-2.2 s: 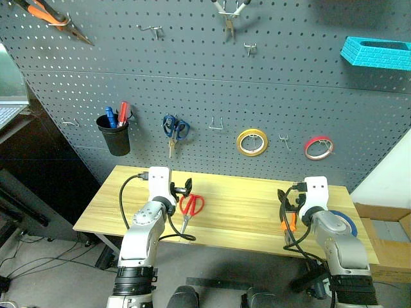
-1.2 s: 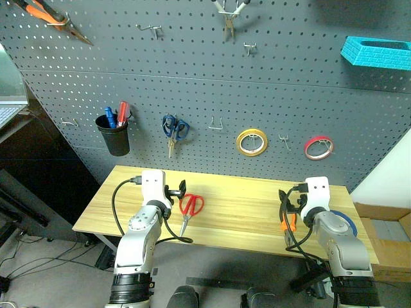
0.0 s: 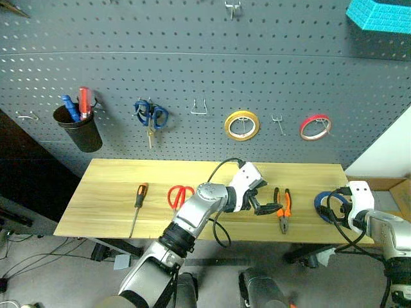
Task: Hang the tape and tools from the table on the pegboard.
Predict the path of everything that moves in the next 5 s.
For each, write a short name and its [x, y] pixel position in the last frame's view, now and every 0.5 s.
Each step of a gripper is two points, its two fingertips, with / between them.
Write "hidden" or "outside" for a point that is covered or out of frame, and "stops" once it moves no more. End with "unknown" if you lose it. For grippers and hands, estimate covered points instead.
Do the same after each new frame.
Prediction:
blue tape roll: [331, 207] [335, 196] [335, 193] [333, 190] [317, 168] [299, 154] [282, 141] [276, 135] [275, 127] [281, 123] [284, 120]
orange and black pliers: [283, 210] [285, 201] [285, 199] [285, 199] [282, 203] [282, 207] [282, 211] [282, 211] [282, 206] [284, 203] [284, 198]
red-handled scissors: [179, 205] [176, 198] [175, 195] [176, 196] [176, 201] [178, 205] [179, 208] [180, 207] [179, 202] [179, 199] [178, 197]
orange and black screwdriver: [138, 207] [133, 200] [132, 197] [132, 198] [135, 203] [138, 206] [141, 208] [141, 207] [138, 203] [137, 200] [136, 198]
left gripper: [267, 183]/[283, 206] [274, 186]/[289, 210] [272, 186]/[286, 210] [273, 181]/[287, 205] [245, 166]/[265, 188] [236, 160]/[257, 178] [227, 153]/[250, 169] [227, 171]/[249, 189] [232, 204]/[250, 227] [228, 201]/[247, 223] [224, 197]/[243, 219]
right gripper: [317, 208]/[344, 194] [312, 202]/[337, 189] [314, 198]/[335, 187] [319, 196]/[327, 191] [300, 185]/[306, 181] [282, 171]/[297, 163] [264, 158]/[287, 145] [257, 177]/[285, 163] [264, 199]/[288, 186] [273, 197]/[290, 189] [277, 192]/[290, 188]

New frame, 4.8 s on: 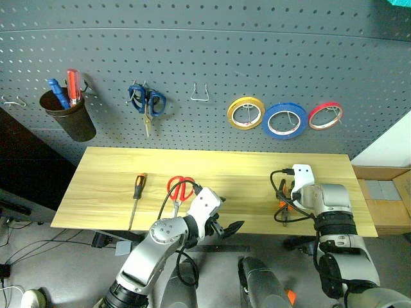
blue tape roll: [284, 121] [283, 119] [289, 128] [302, 139] [303, 135] [305, 131] [306, 129] [306, 128] [297, 119] [299, 115] [299, 111]
orange and black pliers: [285, 202] [283, 193] [227, 153] [202, 54] [216, 58] [222, 65] [226, 74] [227, 82] [215, 74] [214, 67] [209, 62]
red-handled scissors: [179, 197] [177, 197] [184, 198] [194, 199] [194, 196] [194, 194] [193, 193] [192, 194] [187, 191] [185, 188] [182, 187]
orange and black screwdriver: [137, 198] [136, 198] hidden hidden hidden hidden hidden hidden [144, 190] [143, 187] [139, 187]
left gripper: [225, 200]/[245, 221] [223, 194]/[241, 216] [183, 170]/[213, 185] [173, 125]/[203, 135] [186, 123]/[217, 131] [195, 118]/[227, 125] [191, 124]/[224, 131] [180, 140]/[213, 146] [161, 184]/[194, 186] [161, 198]/[193, 201] [164, 200]/[189, 202]
right gripper: [278, 195]/[292, 191] [275, 189]/[288, 184] [216, 151]/[236, 139] [184, 53]/[213, 37] [200, 55]/[226, 44] [208, 62]/[234, 51] [216, 78]/[244, 64] [227, 101]/[258, 80] [216, 212]/[226, 177] [209, 236]/[216, 198] [204, 221]/[212, 185]

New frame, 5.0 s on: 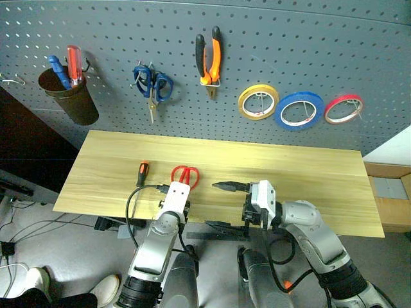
blue tape roll: [299, 111] [300, 110] [300, 110] [302, 110] [303, 111] [302, 110] [301, 118] [302, 130] [302, 139] [300, 139] [299, 139]
orange and black pliers: [209, 62] [209, 60] [210, 61] [212, 61] [213, 61] [211, 61] [215, 70] [223, 84] [231, 96] stops
red-handled scissors: [182, 187] [176, 182] [173, 179] [175, 179] [176, 179] [176, 180] [170, 164] [160, 136] [162, 114] [177, 119] [179, 125]
orange and black screwdriver: [139, 187] [139, 186] [140, 186] [141, 186] [142, 185] [140, 186] [144, 188] [150, 193] [156, 196] [155, 196] hidden
left gripper: [164, 200]/[189, 202] [171, 191]/[176, 192] [167, 187]/[175, 188] [157, 188]/[178, 191] [155, 186]/[179, 190] [165, 189]/[177, 190] [163, 174]/[170, 175] [153, 149]/[159, 150] [155, 128]/[161, 130] [171, 133]/[176, 135] [169, 147]/[180, 149]
right gripper: [204, 221]/[212, 185] [204, 217]/[212, 182] [206, 212]/[214, 178] [207, 209]/[215, 176] [207, 208]/[216, 174] [207, 207]/[216, 174] [209, 188]/[222, 157] [210, 158]/[230, 130] [212, 134]/[238, 108] [213, 133]/[240, 108] [212, 138]/[240, 114]

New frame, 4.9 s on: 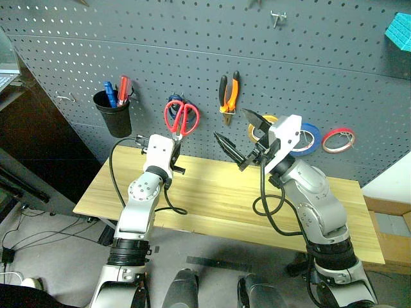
blue tape roll: [300, 139] [296, 136] [302, 119] [304, 106] [306, 103] [310, 108] [316, 118] [322, 128] [320, 125] [317, 123] [314, 121]
orange and black pliers: [229, 98] [223, 96] [219, 72] [212, 52] [211, 47] [217, 53] [228, 62] [239, 72] [236, 71] [234, 70] [232, 70]
red-handled scissors: [180, 126] [174, 123] [161, 103] [143, 89] [142, 87] [149, 89] [165, 93] [181, 96] [179, 97] [176, 96] [173, 96]
orange and black screwdriver: hidden [152, 198] [145, 188] [137, 182] [137, 179] hidden hidden hidden hidden hidden [105, 71]
left gripper: [175, 140]/[180, 141] [148, 176]/[178, 179] [114, 174]/[141, 177] [120, 169]/[152, 172] [131, 170]/[145, 172] [119, 132]/[128, 133] [99, 67]/[107, 68] [78, 3]/[86, 4] [70, 3]/[90, 3] [56, 5]/[91, 3] [42, 6]/[92, 4]
right gripper: [214, 132]/[241, 108] [206, 162]/[233, 136] [173, 183]/[191, 151] [172, 176]/[189, 148] [174, 174]/[190, 146] [171, 147]/[192, 122] [165, 105]/[193, 82] [160, 62]/[194, 42] [170, 69]/[202, 47] [184, 79]/[214, 55] [198, 89]/[226, 64]

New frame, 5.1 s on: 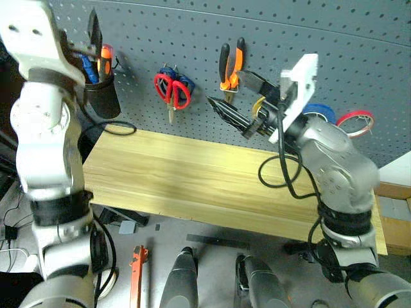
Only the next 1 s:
blue tape roll: [313, 121] [301, 132] [290, 142]
orange and black pliers: [231, 71] [225, 88] [220, 106]
red-handled scissors: [172, 96] [171, 111] [172, 126]
orange and black screwdriver: [105, 72] [113, 91] [121, 110]
left gripper: [37, 9]/[94, 8] [110, 98]/[154, 99] [164, 172]/[198, 175]
right gripper: [207, 97]/[236, 71] [245, 137]/[278, 127] [277, 177]/[310, 179]

